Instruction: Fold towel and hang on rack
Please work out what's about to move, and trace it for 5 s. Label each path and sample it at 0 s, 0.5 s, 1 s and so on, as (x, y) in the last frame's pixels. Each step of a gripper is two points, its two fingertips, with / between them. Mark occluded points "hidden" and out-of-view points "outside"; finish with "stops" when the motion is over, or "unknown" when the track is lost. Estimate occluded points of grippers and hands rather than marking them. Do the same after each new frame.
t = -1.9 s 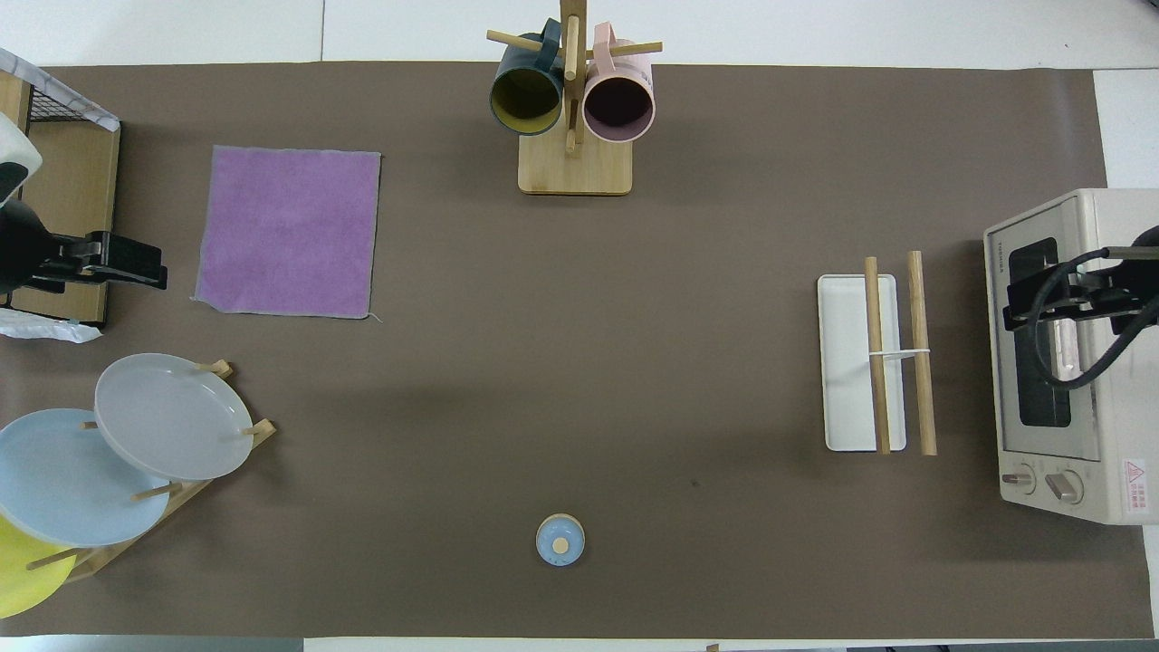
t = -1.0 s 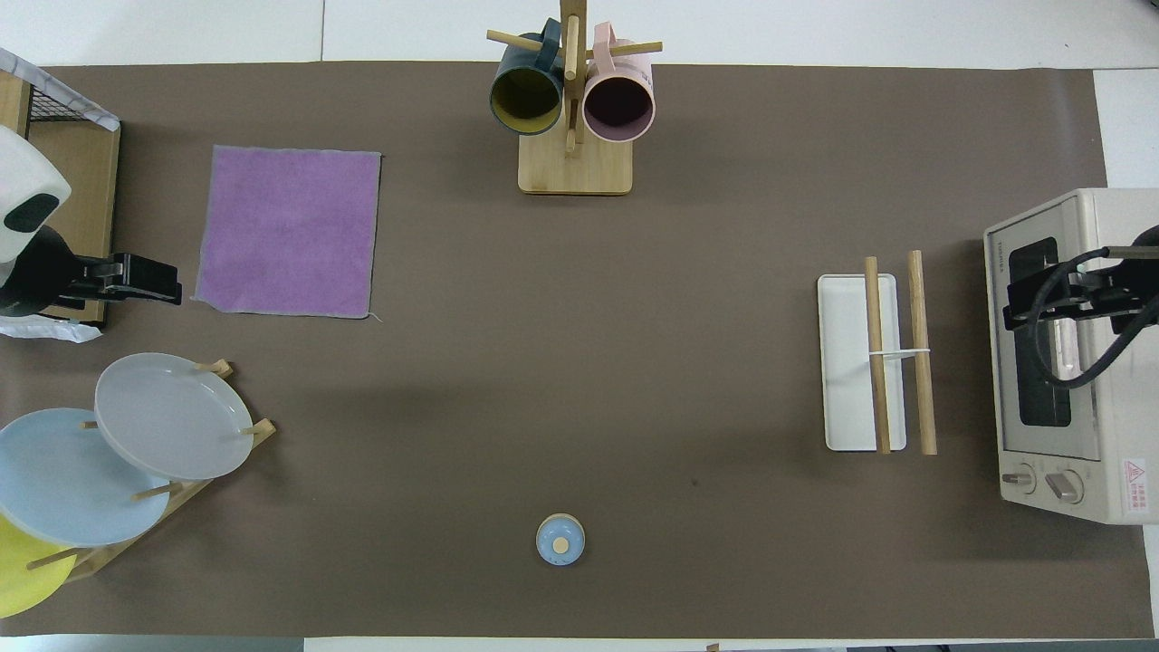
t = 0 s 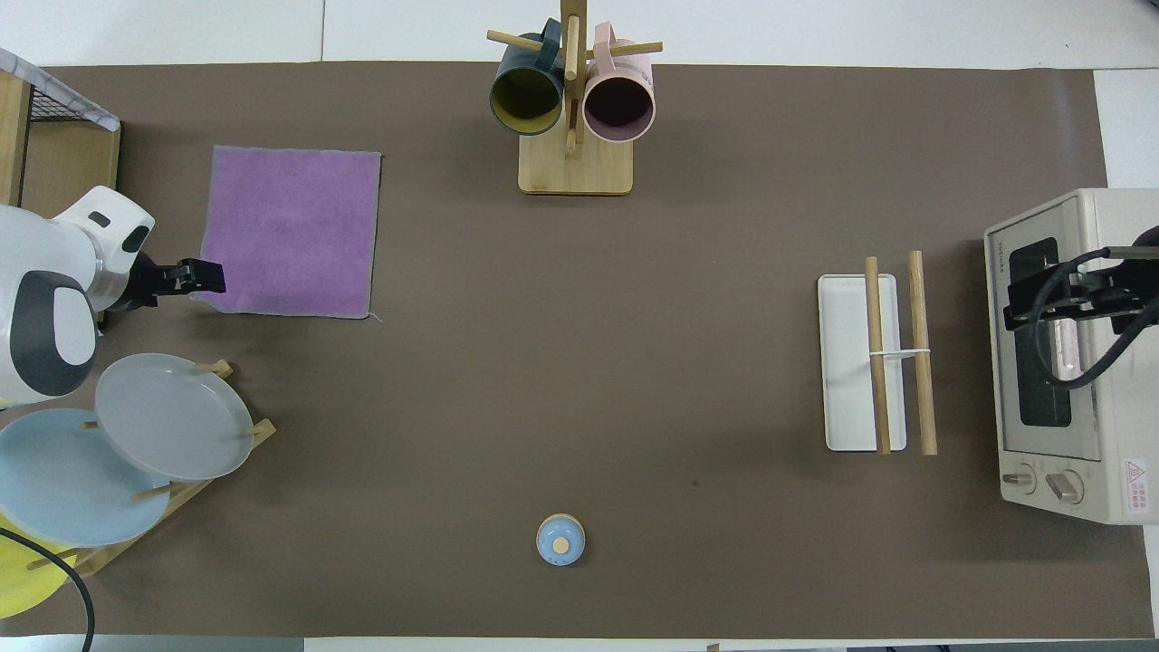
purple and grey towel: (288, 232) (288, 232) (288, 232) (288, 232) (292, 230) (317, 233) (346, 244) stops
robot's left gripper: (217, 283)/(154, 296) (231, 276)/(181, 292) (214, 289)/(201, 293) (207, 289)/(206, 289) (203, 263)/(202, 263) (290, 264)/(288, 263) (380, 312)/(366, 308) (360, 300)/(296, 289) (288, 273)/(228, 278) (320, 278)/(268, 291) (338, 271)/(286, 282)

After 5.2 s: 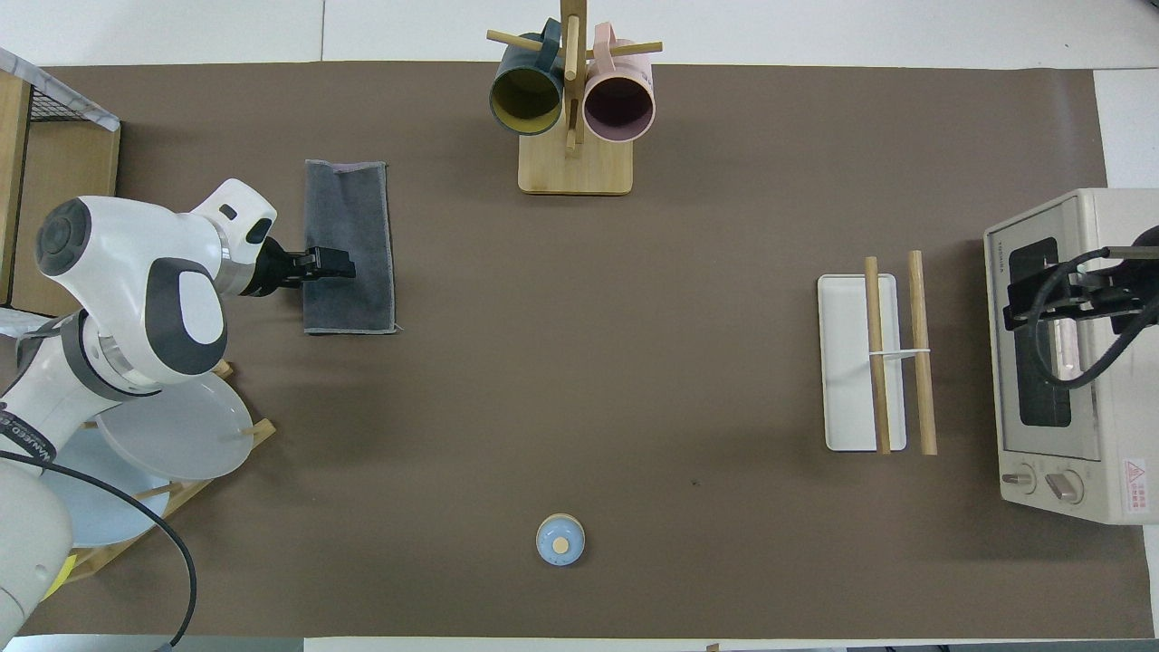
purple and grey towel: (348, 246) (348, 246) (348, 246) (348, 247) (341, 248) (339, 251) (368, 257) (428, 263) (496, 268) (537, 269) (555, 271)
robot's left gripper: (348, 267)/(296, 278) (347, 270)/(299, 277) (341, 273)/(303, 278) (324, 277)/(322, 277) (317, 266)/(316, 266) (309, 251)/(308, 253) (347, 232)/(346, 235) (413, 236)/(413, 239) (479, 237)/(479, 239) (547, 255)/(548, 257) (547, 254)/(548, 256)
robot's right gripper: (1114, 322)/(1012, 319) (1114, 322)/(1012, 319) (1114, 322)/(1012, 319) (1114, 322)/(1012, 319) (1114, 322)/(1012, 319) (1114, 322)/(1012, 319) (1114, 322)/(1012, 319) (1047, 319)/(956, 313) (845, 311)/(784, 257) (680, 274)/(667, 179) (606, 265)/(601, 165)

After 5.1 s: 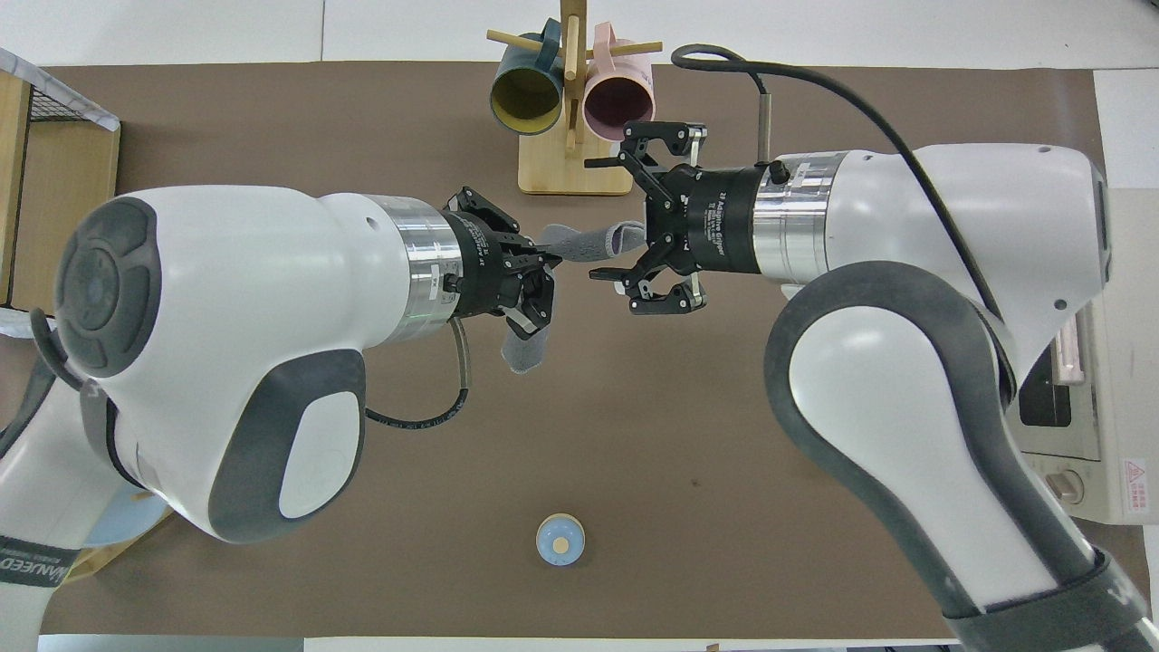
purple and grey towel: (558, 272) (555, 272) (556, 270) (585, 246) (651, 283) (718, 318) (801, 338) (884, 358) (920, 365) (905, 369) (888, 369)
robot's left gripper: (547, 254)/(548, 256) (547, 254)/(549, 257) (547, 254)/(549, 256) (550, 248)/(568, 278) (493, 226)/(533, 309) (391, 184)/(417, 272) (280, 181)/(271, 268) (222, 215)/(169, 274) (192, 261)/(108, 286) (173, 287)/(77, 299) (188, 296)/(95, 302)
robot's right gripper: (595, 269)/(590, 169) (584, 274)/(577, 198) (578, 237)/(577, 235) (578, 238)/(578, 236) (616, 307)/(615, 305) (715, 320)/(713, 319) (818, 346)/(816, 346) (922, 356)/(921, 356) (992, 359)/(991, 359) (996, 357)/(979, 362) (1030, 348)/(962, 366)

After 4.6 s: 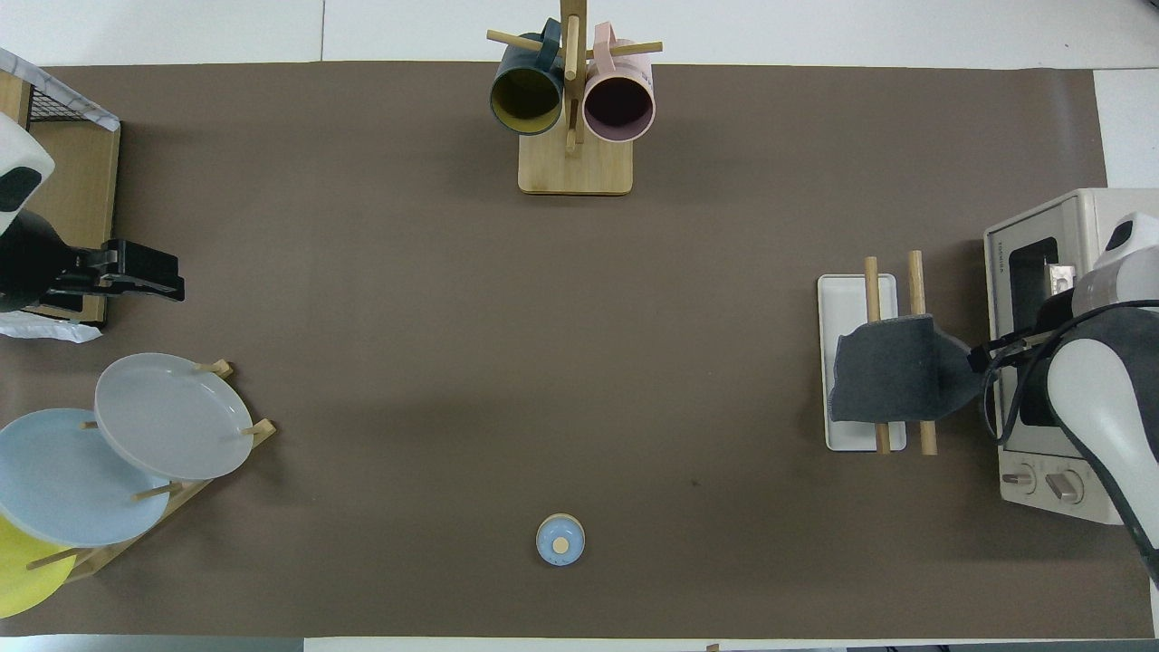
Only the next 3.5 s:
robot's right gripper: (999, 356)/(976, 363) (1033, 347)/(963, 366) (1071, 312)/(989, 328) (1102, 293)/(1007, 301) (1109, 286)/(1014, 288) (1114, 290)/(1018, 292) (1109, 275)/(1012, 278) (1110, 271)/(1013, 274)

